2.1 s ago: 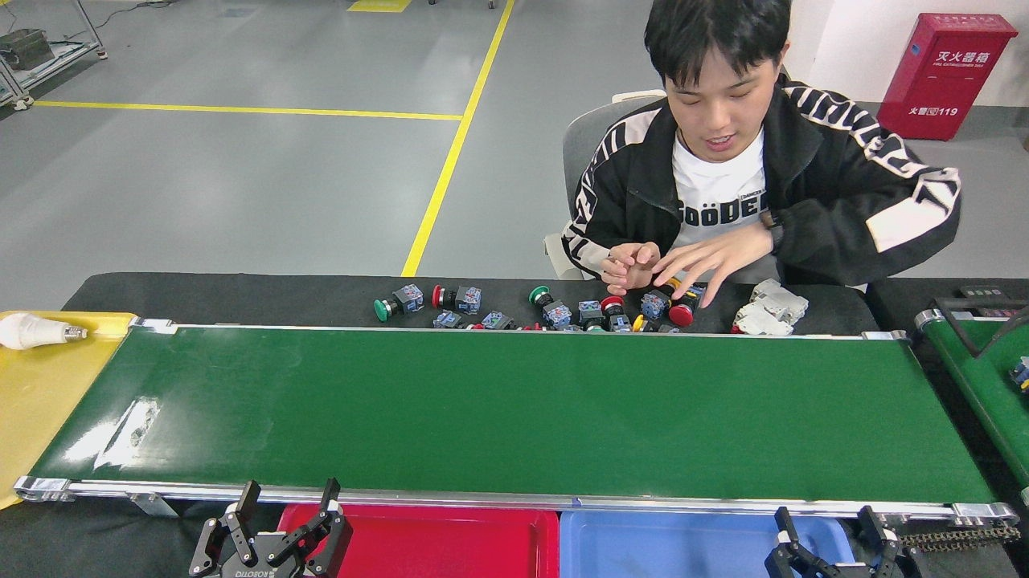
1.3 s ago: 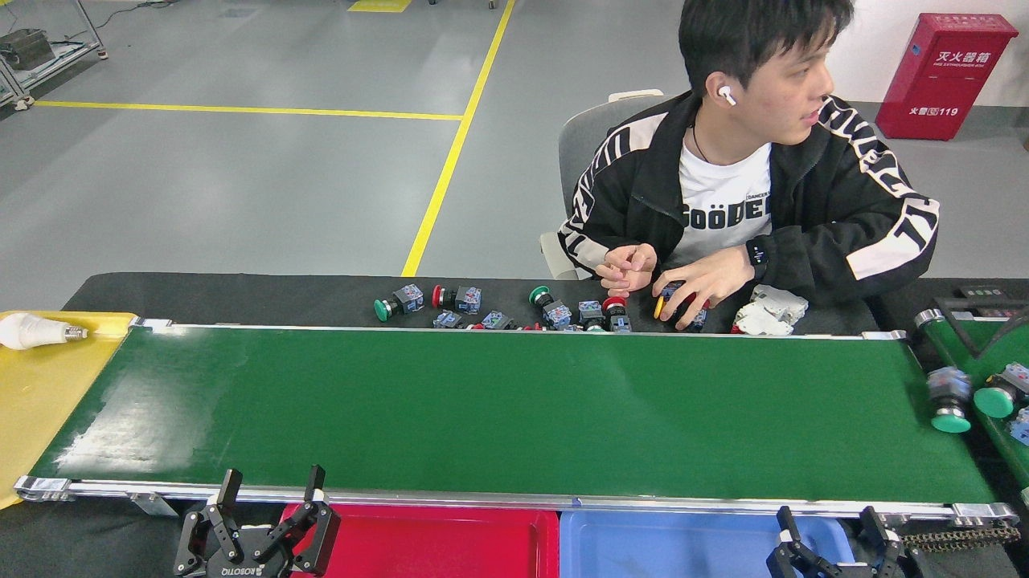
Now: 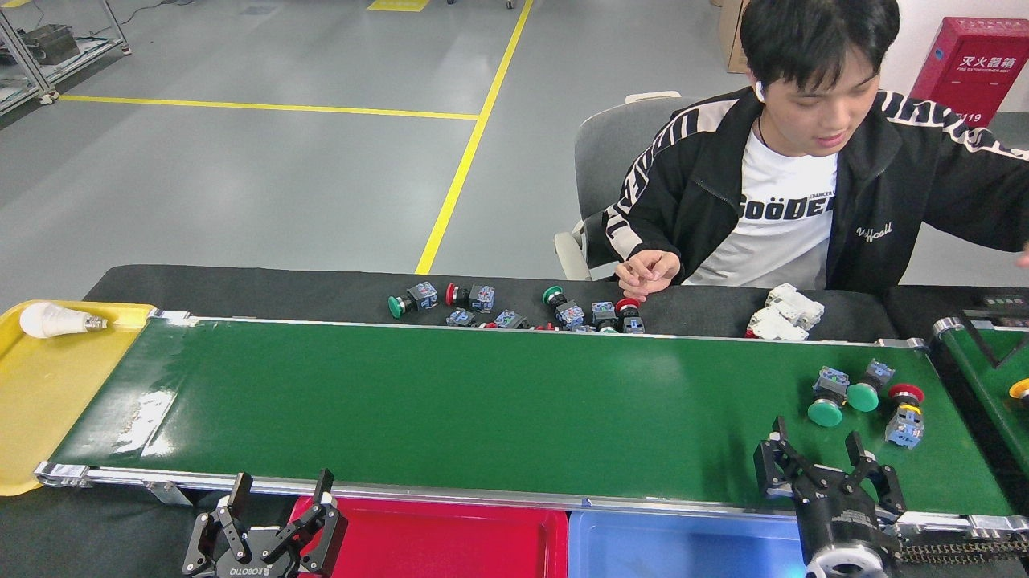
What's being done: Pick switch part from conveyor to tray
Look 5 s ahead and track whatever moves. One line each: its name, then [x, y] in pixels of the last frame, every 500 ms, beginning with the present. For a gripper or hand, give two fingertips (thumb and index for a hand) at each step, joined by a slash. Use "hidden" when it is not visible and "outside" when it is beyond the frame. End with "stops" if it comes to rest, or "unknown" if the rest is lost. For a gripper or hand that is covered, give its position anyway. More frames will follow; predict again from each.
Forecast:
green push-button switch: [828, 397] [792, 395] [731, 402] [597, 477] [476, 576] hidden hidden hidden hidden hidden hidden
green push-button switch: [870, 385] [834, 382] [792, 376] [760, 376] [729, 375] [696, 373] [661, 372] [621, 369] [575, 366] [524, 364] [487, 365]
red push-button switch: [905, 416] [867, 414] [825, 411] [792, 411] [759, 410] [724, 408] [686, 406] [644, 402] [595, 399] [543, 398] [507, 398]
yellow push-button switch: [1024, 397] [950, 429] [919, 427] [885, 429] [852, 430] [816, 427] [776, 425] [732, 421] [653, 444] [500, 567] [497, 576]
red push-button switch: hidden [1024, 390] [988, 401] [920, 416] [887, 417] [852, 415] [815, 412] [771, 407] [720, 399] [667, 393] [630, 392]
yellow push-button switch: hidden hidden [1009, 440] [957, 442] [921, 442] [885, 439] [845, 436] [801, 432] [749, 425] [692, 417] [655, 417]
white circuit breaker: [794, 305] [796, 306] [949, 265] hidden hidden [1018, 406] [949, 421] [859, 425] [807, 416] [750, 408] [714, 408]
white circuit breaker: [775, 326] [775, 326] [775, 326] [776, 326] [780, 328] [780, 328] [780, 328] [776, 326] [761, 321] [748, 316] [778, 310]
green push-button switch: [605, 320] [605, 320] [605, 320] [621, 319] [690, 306] [737, 262] hidden hidden [985, 382] [910, 368] [875, 376]
green push-button switch: [564, 307] [564, 307] [564, 307] [566, 307] [573, 305] [577, 292] [832, 279] [1013, 345] hidden [1006, 377] [969, 376]
red push-button switch: [630, 318] [630, 318] [630, 318] [633, 314] [660, 293] [732, 257] hidden hidden [1016, 372] [973, 371] [896, 393]
red push-button switch: [471, 297] [471, 297] [471, 297] [471, 297] [471, 297] [471, 297] [471, 297] [469, 297] [460, 299] [452, 305] [483, 315]
green push-button switch: [413, 299] [413, 299] [413, 299] [413, 299] [413, 299] [413, 299] [413, 299] [411, 299] [399, 301] [379, 307] [378, 307]
red push-button switch: [473, 321] [473, 321] [473, 321] [473, 321] [473, 321] [473, 321] [473, 321] [470, 321] [457, 323] [441, 326] [440, 326]
black smartphone: [1002, 302] [1002, 302] [1002, 302] [1002, 302] [1002, 302] [1002, 302] [1002, 302] [999, 300] [982, 293] [955, 281] [954, 281]
hand on the left: [669, 258]/[658, 273] [670, 257]/[659, 271] [669, 257]/[659, 271] [673, 267]/[661, 281] [653, 295]/[644, 312] [608, 284]/[596, 299] [826, 272]/[858, 272] [919, 317]/[922, 325] [582, 274]/[541, 268] [542, 323]/[486, 328] [583, 324]/[531, 329]
hand on the right: [1019, 263]/[1027, 270] [772, 296]/[781, 317] [938, 253]/[981, 271] [943, 270]/[941, 280] [685, 269]/[658, 270] [726, 254]/[707, 250] outside outside [782, 264]/[761, 253] [732, 295]/[718, 303] [765, 283]/[751, 291]
robot's left gripper: [251, 475]/[326, 473] [251, 475]/[326, 473] [253, 484]/[327, 485] [264, 487]/[337, 491] [262, 487]/[335, 491] [247, 490]/[321, 493] [250, 491]/[324, 493] [265, 488]/[337, 495] [378, 425]/[444, 453] [397, 420]/[458, 445] [437, 411]/[496, 439]
robot's right gripper: [851, 436]/[783, 421] [827, 406]/[777, 393] [760, 391]/[739, 388] [592, 496]/[575, 507] [564, 519]/[509, 568] [850, 486]/[777, 480] [847, 490]/[774, 485] [739, 419]/[700, 416] [680, 412]/[668, 413] [541, 554]/outside [606, 493]/[550, 532]

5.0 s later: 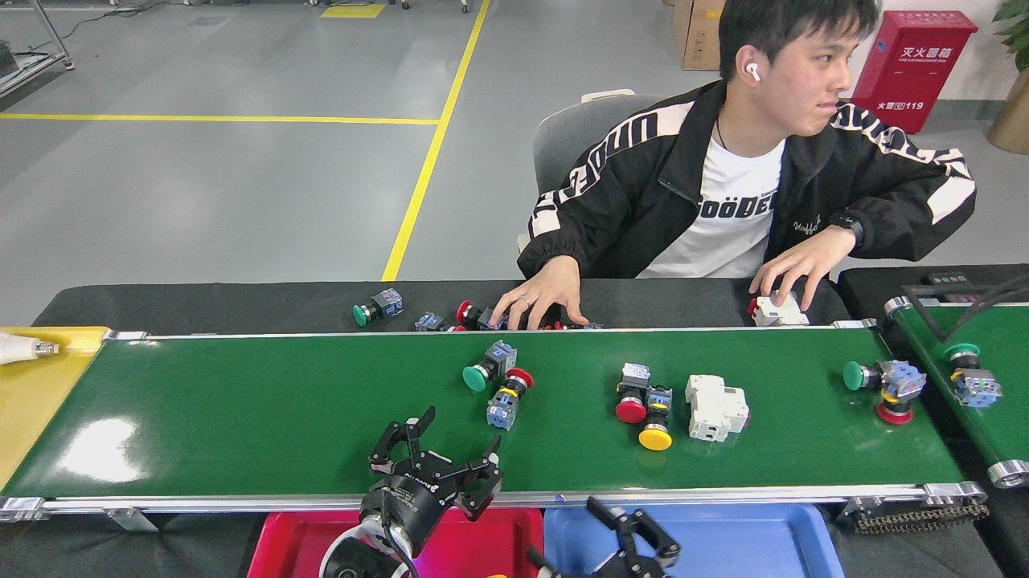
green push-button switch: [489, 364] [447, 366] [421, 363] [404, 362] [375, 361] [338, 362] [306, 363] [272, 363] [240, 363] [207, 361] [190, 356]
red push-button switch: [508, 398] [463, 401] [444, 400] [384, 491] [373, 551] [375, 563] stops
red push-button switch: [632, 392] [587, 392] [556, 392] [535, 393] [503, 393] [465, 395] [431, 395] [396, 395] [367, 387] [355, 353] [338, 345]
yellow push-button switch: [656, 417] [610, 416] [577, 417] [554, 419] [521, 419] [482, 420] [446, 421] [409, 422] [373, 421] [351, 387] [365, 389]
white circuit breaker: [715, 408] [669, 405] [638, 406] [625, 405] [628, 437] [720, 539] [740, 573] [730, 575] [728, 575] [743, 573] [743, 573]
white circuit breaker: [778, 310] [770, 304] [772, 305] [789, 310] [795, 311] [796, 311] [796, 311] [793, 310] [791, 310] [829, 370] [811, 395]
green push-button switch: [876, 376] [831, 372] [801, 373] [785, 380] [756, 382] [719, 382] [685, 382] [649, 382] [614, 381] [577, 379] [555, 380]
green push-button switch: [971, 376] [891, 379] [856, 381] [840, 391] [810, 393] [772, 393] [738, 393] [702, 393] [664, 392] [625, 389] [605, 390]
red push-button switch: [899, 392] [828, 428] [792, 436] [772, 444] [738, 446] [698, 446] [662, 448] [622, 447] [582, 445] [543, 442] [517, 443]
red push-button switch: [482, 315] [501, 317] [514, 318] [563, 315] [609, 310] [828, 391] [873, 445] [836, 451] [798, 451] [754, 448] [729, 453]
red push-button switch: [518, 323] [535, 320] [545, 318] [590, 317] [636, 306] [816, 363] [848, 397] [813, 400] [777, 398] [736, 397] [713, 400]
red push-button switch: [576, 328] [583, 319] [589, 314] [622, 312] [666, 307] [817, 348] [849, 369] [815, 370] [780, 369] [743, 368] [723, 369]
green push-button switch: [378, 307] [368, 309] [369, 309] [383, 306] [388, 305] [388, 305] [388, 305] [402, 313] [590, 310] [685, 313] [695, 319]
red push-button switch: [441, 326] [431, 327] [432, 326] [444, 325] [449, 324] [449, 324] [449, 324] [447, 324] [609, 307] [698, 307] [710, 312]
black smartphone: [955, 281] [938, 274] [940, 274] [961, 283] [968, 286] [968, 286] [968, 286] [968, 286] [968, 286] [968, 286] [975, 291]
hand on the left: [584, 324]/[532, 329] [561, 326]/[500, 329] [551, 321]/[503, 329] [618, 294]/[572, 327] [665, 289]/[637, 316] [842, 353]/[852, 384] [682, 264]/[678, 288] [501, 303]/[452, 315] [621, 296]/[604, 312] [706, 302]/[698, 324] [716, 304]/[707, 328]
hand on the right: [765, 283]/[751, 291] [757, 283]/[742, 293] [760, 284]/[745, 296] [775, 289]/[760, 301] [781, 291]/[767, 302] [796, 282]/[779, 292] [787, 282]/[772, 289] [782, 280]/[765, 276] [781, 292]/[789, 314] [809, 342]/[839, 363] [797, 217]/[780, 209]
robot's left gripper: [437, 412]/[497, 440] [433, 397]/[483, 417] [453, 398]/[456, 399] [365, 505]/[396, 524] [287, 508]/[353, 533] [175, 525]/[249, 511] [279, 490]/[351, 499] [361, 446]/[428, 464] [344, 403]/[408, 412] [358, 376]/[360, 376] [376, 392]/[379, 393]
robot's right gripper: [599, 498]/[543, 539] [798, 485]/[730, 488] [681, 438]/[616, 443] [650, 403]/[608, 404] [650, 425]/[618, 433] [725, 546]/[699, 573] [785, 547]/outside [774, 431]/[714, 439] [744, 461]/[680, 464] [676, 415]/[614, 418] [614, 402]/[600, 403]

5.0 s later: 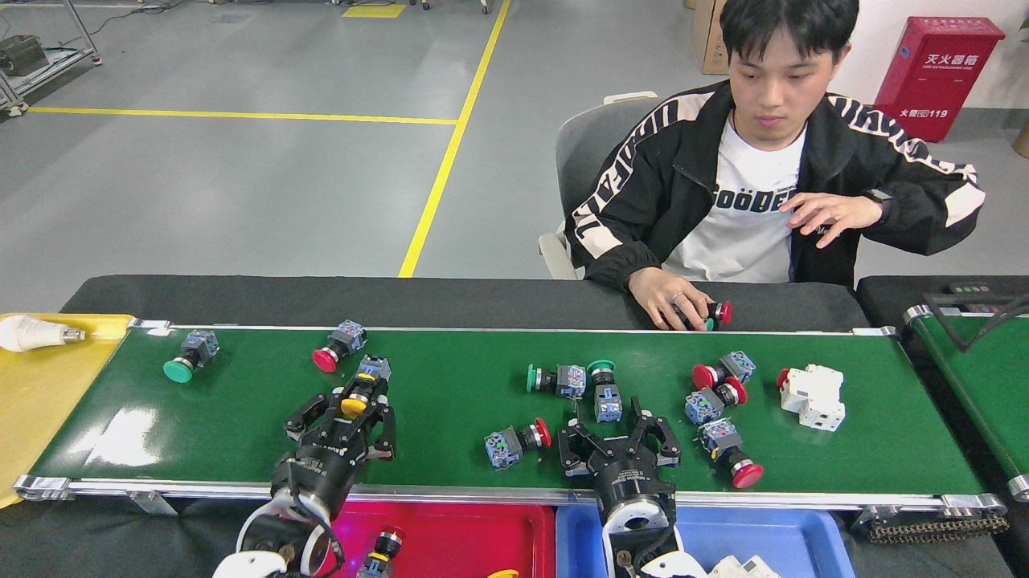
green push-button switch: [191, 356] [165, 354] [138, 352] [118, 344] [58, 365] [51, 371] [59, 366] [67, 361] [64, 362] [55, 366] [55, 366]
red push-button switch: [339, 345] [312, 344] [283, 342] [263, 339] [225, 341] [188, 342] [164, 338] [141, 335] [114, 339] [88, 348] [88, 348]
yellow push-button switch: [365, 385] [369, 499] [339, 526] stops
white circuit breaker: [812, 395] [782, 399] [750, 399] [726, 401] [682, 398] [641, 395] [610, 392] [594, 396] [617, 449] [671, 554] [650, 567]
green push-button switch: [556, 380] [522, 380] [489, 379] [465, 377] [425, 377] [385, 377] [355, 375] [328, 372] [295, 371] [257, 372] [227, 371]
green push-button switch: [605, 390] [619, 381] [549, 449] [492, 545] [479, 567] stops
red push-button switch: [518, 443] [484, 443] [448, 442] [419, 440] [376, 437] [334, 422] [328, 451] [352, 511] [361, 552] [342, 559] [342, 559]
red push-button switch: [730, 453] [696, 451] [661, 454] [633, 456] [587, 454] [544, 451] [509, 450] [475, 449] [438, 448] [396, 448] [361, 446]
red push-button switch: [714, 400] [684, 401] [652, 401] [624, 401] [582, 399] [543, 397] [509, 397] [480, 395] [445, 393] [406, 393] [373, 393]
red push-button switch: [723, 369] [695, 372] [664, 372] [639, 372] [597, 369] [559, 368] [528, 368] [500, 367] [467, 366] [429, 366] [398, 364]
green push-button switch: [691, 316] [812, 386] [815, 403] [790, 405] [747, 401] [705, 398] [673, 397] [646, 397] [613, 396] [571, 395] [539, 393]
red push-button switch: [706, 310] [847, 387] [854, 405] [830, 408] [784, 402] [742, 398] [711, 399] [682, 400] [648, 399] [608, 398] [574, 397]
black smartphone: [974, 291] [984, 293] [986, 294] [998, 300] [989, 297] [982, 294] [989, 296] stops
hand on the left: [712, 303]/[703, 328] [821, 324]/[828, 356] [756, 290]/[745, 303] outside outside outside [685, 279]/[680, 289] [675, 278]/[670, 289] stops
robot's left gripper: [374, 388]/[377, 389] [345, 502]/[399, 547] [205, 486]/[276, 490] [183, 493]/[256, 490] [283, 456]/[349, 471] [309, 410]/[357, 420] [327, 412]/[329, 413] [356, 534]/outside [245, 506]/[314, 518] [171, 506]/[247, 500] [297, 474]/[366, 490]
robot's right gripper: [616, 402]/[599, 403] [612, 389]/[608, 390] [579, 454]/[555, 470] [549, 480]/[493, 520] [795, 438]/[727, 434] [775, 459]/[706, 461] [639, 407]/[576, 411] [582, 390]/[568, 393] [637, 453]/[620, 464] [699, 546]/outside [764, 442]/[710, 465]

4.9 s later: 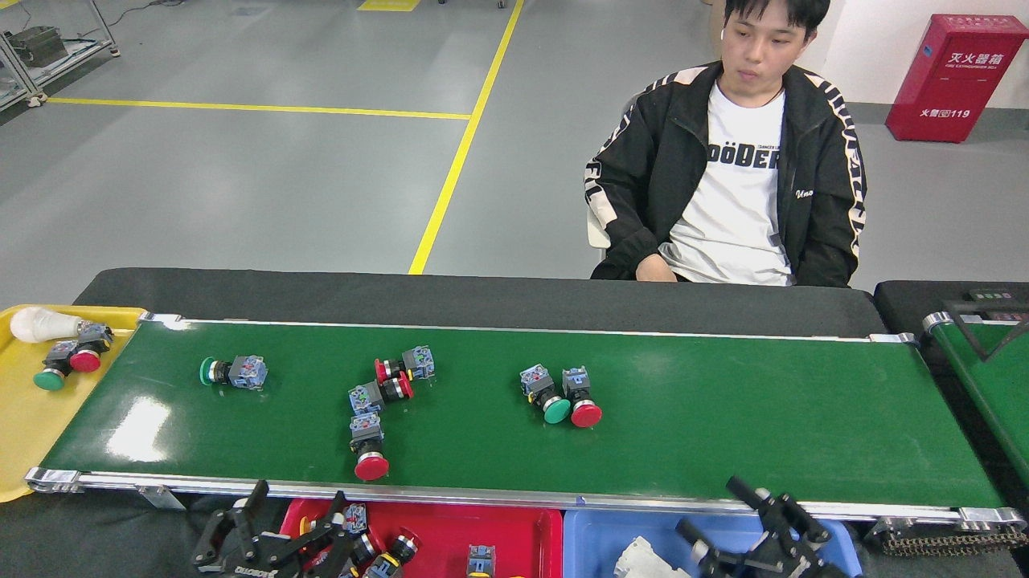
green push-button switch: [55, 366] [55, 366] [48, 371] [48, 371] [48, 371] [45, 371] [22, 377] [15, 382] stops
red push-button switch: [88, 348] [88, 349] [84, 353] [84, 353] [84, 353] [83, 353] [62, 361] [51, 368] [50, 366] stops
yellow push-button switch: [333, 527] [333, 527] [330, 528] [330, 528] [330, 528] [329, 528] [320, 535] [312, 538] stops
white circuit breaker: [748, 575] [748, 575] [743, 575] [743, 575] [743, 575] [743, 575] [736, 575] [727, 573] stops
green push-button switch: [233, 371] [203, 371] [164, 374] [133, 371] [100, 371] [66, 387] [38, 402] [27, 409] [25, 411] [18, 416] [7, 421]
red push-button switch: [368, 446] [334, 444] [306, 428] [310, 452] [387, 551] [437, 572] [429, 573] stops
red push-button switch: [379, 393] [348, 392] [306, 389] [278, 393] [244, 392] [213, 392] [161, 400] [116, 406] [85, 405] [47, 407] [20, 420]
red push-button switch: [404, 364] [372, 364] [333, 364] [302, 360] [269, 360] [239, 360] [187, 366] [145, 371] [114, 372] [82, 374] [58, 380]
green push-button switch: [545, 393] [512, 393] [470, 392] [435, 390] [400, 390] [369, 390] [317, 395] [275, 398] [246, 394] [222, 383] [259, 451]
red push-button switch: [580, 397] [547, 397] [505, 395] [471, 393] [436, 393] [403, 393] [351, 397] [307, 400] [278, 396] [248, 386] [284, 471]
black smartphone: [992, 297] [992, 297] [982, 293] [968, 280] [812, 283] [788, 286] hidden hidden hidden hidden hidden
hand on the left: [675, 276]/[670, 287] [675, 278]/[670, 289] [671, 278]/[666, 289] [683, 276]/[678, 287] [821, 279]/[800, 286] [774, 283]/[765, 289] [731, 278]/[721, 286] [707, 275]/[701, 284] stops
hand on the right: outside outside [877, 230]/[876, 250] [934, 275]/[1003, 271] [825, 279]/[838, 289] [809, 282]/[817, 289] [797, 276]/[804, 284] [788, 275]/[794, 283] stops
robot's left gripper: [277, 483]/[347, 496] [312, 427]/[377, 438] [310, 414]/[314, 415] [327, 455]/[332, 457] [342, 530]/outside [188, 526]/[261, 527] [227, 471]/[297, 475] [248, 437]/[314, 439] [229, 404]/[293, 401] [238, 384]/[238, 384] [277, 455]/[280, 456]
robot's right gripper: [737, 472]/[690, 506] [861, 436]/[790, 432] [880, 480]/[804, 474] [870, 479]/[794, 475] [865, 479]/[790, 476] [864, 479]/[790, 476] [853, 476]/[779, 474] [829, 476]/[757, 476] stops

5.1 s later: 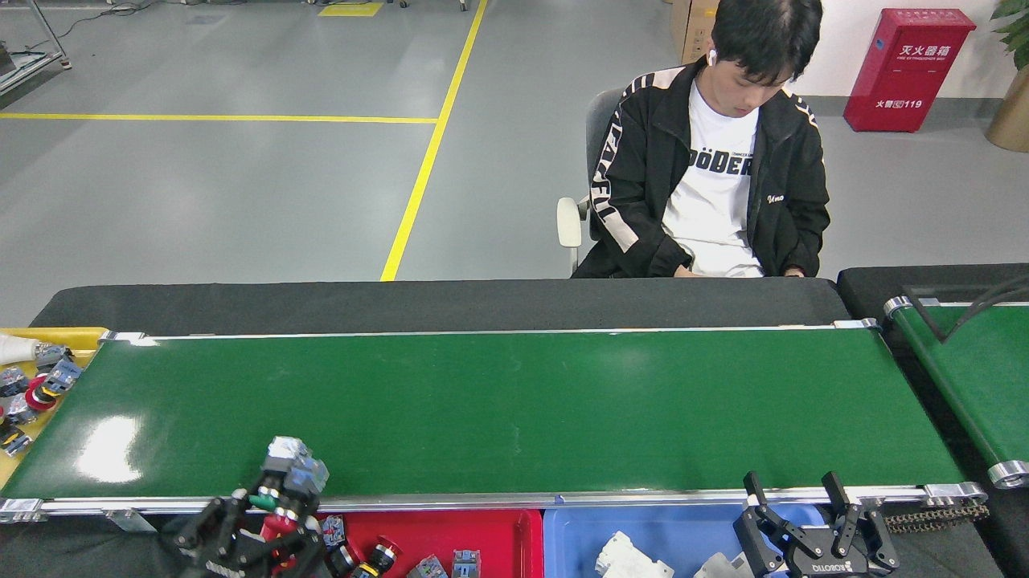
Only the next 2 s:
red push-button switch: [43, 363] [48, 361] [55, 359] [67, 354] [67, 355]
green push-button switch: [270, 470] [362, 546] [406, 538] [423, 531] [426, 530]
red push-button switch: [296, 495] [385, 564] [407, 565] stops
hand on the left: [701, 275]/[696, 284] [704, 275]/[699, 284] [712, 276]/[707, 285] [722, 279]/[715, 287] [723, 279]/[717, 287]
robot's left gripper: [305, 493]/[308, 495] [345, 544]/outside [220, 520]/[288, 535] [239, 506]/[314, 507] [244, 495]/[318, 493]
robot's right gripper: [826, 476]/[754, 476] [827, 478]/[755, 478] [821, 487]/[749, 485] [877, 472]/[799, 465] [894, 477]/[815, 469]

